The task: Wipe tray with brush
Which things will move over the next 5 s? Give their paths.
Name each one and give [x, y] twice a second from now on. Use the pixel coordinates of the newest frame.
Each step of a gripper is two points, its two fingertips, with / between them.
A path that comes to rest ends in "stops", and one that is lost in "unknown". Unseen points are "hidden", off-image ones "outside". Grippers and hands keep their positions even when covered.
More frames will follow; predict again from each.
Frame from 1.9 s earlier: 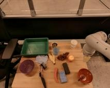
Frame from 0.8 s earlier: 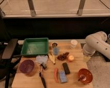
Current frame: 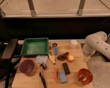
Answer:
black-handled brush: [43, 76] [43, 76] [43, 76] [43, 76] [43, 76] [43, 76] [43, 76] [43, 76] [43, 76] [45, 76] [46, 66]
robot's right gripper: [85, 62]/[82, 52] [85, 62]/[82, 52] [80, 61]/[74, 52] [69, 63]/[61, 56] [68, 64]/[59, 57] [61, 65]/[51, 61] [48, 69]/[37, 68] [45, 74]/[34, 74] [47, 76]/[37, 76] [44, 75]/[41, 75] [45, 67]/[45, 67]

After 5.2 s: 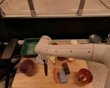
black-handled brush: [46, 63] [41, 51] [40, 48] [40, 48] [40, 47] [40, 47] [40, 48] [38, 48] [37, 49] [39, 48] [39, 46]
robot's right gripper: [45, 61]/[44, 61] [40, 49]/[39, 49] [39, 48]/[38, 48] [39, 46]/[39, 46] [39, 46]/[38, 46] [39, 48]/[38, 48] [39, 48]/[38, 48] [37, 48]/[37, 48] [36, 51]/[35, 51] [40, 51]/[40, 51] [39, 47]/[38, 47]

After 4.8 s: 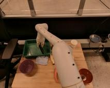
black-handled brush: [41, 46] [38, 45] [38, 48] [41, 48] [40, 47] [37, 48] [40, 50] [41, 47] [39, 47] [38, 49] [39, 51]
robot's right gripper: [40, 48]/[40, 48] [37, 48]/[36, 48] [36, 51]/[36, 51] [41, 50]/[41, 50] [39, 48]/[39, 48] [36, 51]/[35, 51] [40, 53]/[39, 53] [41, 49]/[40, 49] [38, 48]/[37, 48] [37, 51]/[36, 51] [41, 54]/[41, 54]

